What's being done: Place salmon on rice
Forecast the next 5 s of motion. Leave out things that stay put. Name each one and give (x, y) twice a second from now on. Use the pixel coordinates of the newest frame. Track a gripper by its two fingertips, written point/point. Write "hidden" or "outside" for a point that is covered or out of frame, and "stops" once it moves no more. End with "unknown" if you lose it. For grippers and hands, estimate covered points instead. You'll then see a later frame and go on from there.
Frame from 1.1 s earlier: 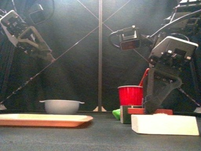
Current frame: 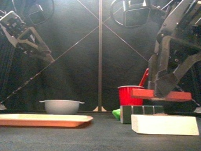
red salmon block: (161, 95) (161, 101) (162, 107) (162, 107) (163, 107) (163, 107) (162, 107) (162, 106) (163, 107) (163, 108) (163, 110)
robot's right gripper: (155, 91)/(148, 95) (155, 96)/(148, 100) (156, 104)/(148, 106) (155, 104)/(148, 106) (155, 104)/(148, 106) (155, 105)/(148, 106) (156, 104)/(148, 106) (156, 105)/(148, 107) (156, 104)/(148, 106) (157, 104)/(148, 106) (154, 98)/(145, 102)

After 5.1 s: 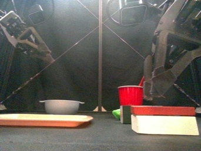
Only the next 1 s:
robot's right gripper: (152, 92)/(143, 98) (150, 93)/(145, 96) (157, 105)/(151, 107)

